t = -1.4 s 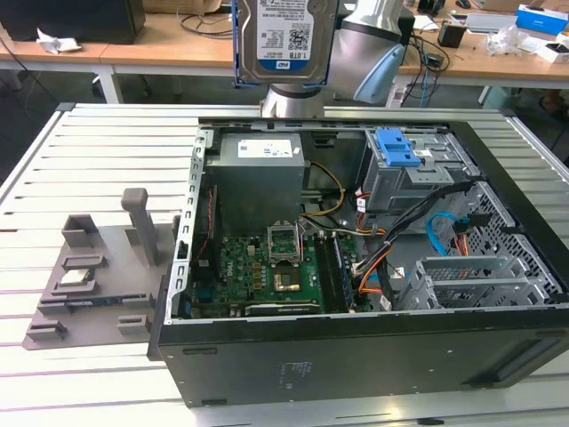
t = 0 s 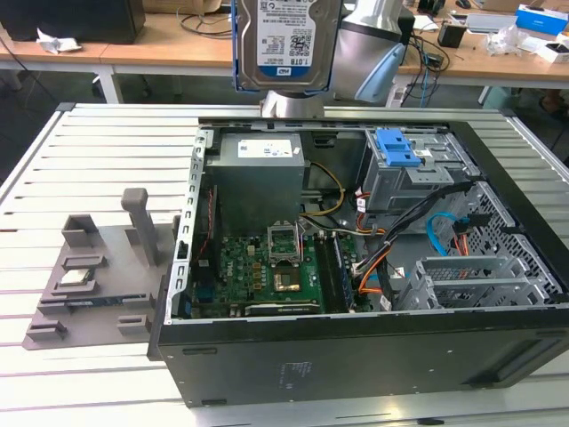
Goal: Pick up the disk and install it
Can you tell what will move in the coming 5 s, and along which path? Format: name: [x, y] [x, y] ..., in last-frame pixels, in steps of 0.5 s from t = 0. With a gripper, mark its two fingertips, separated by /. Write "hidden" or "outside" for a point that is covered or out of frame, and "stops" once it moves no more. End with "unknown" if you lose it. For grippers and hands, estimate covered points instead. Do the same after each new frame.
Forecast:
hard disk in blue caddy: [286, 23] [287, 25] [287, 26] [288, 28] [288, 30] [289, 31] [290, 33] [290, 35] [290, 37] [291, 40] [291, 42]
black robot gripper: outside outside outside outside [281, 4]/[281, 0] [282, 5]/[282, 1] [282, 8]/[282, 3] [282, 11]/[282, 6] [283, 14]/[283, 8] [283, 16]/[283, 11] [284, 19]/[284, 13]

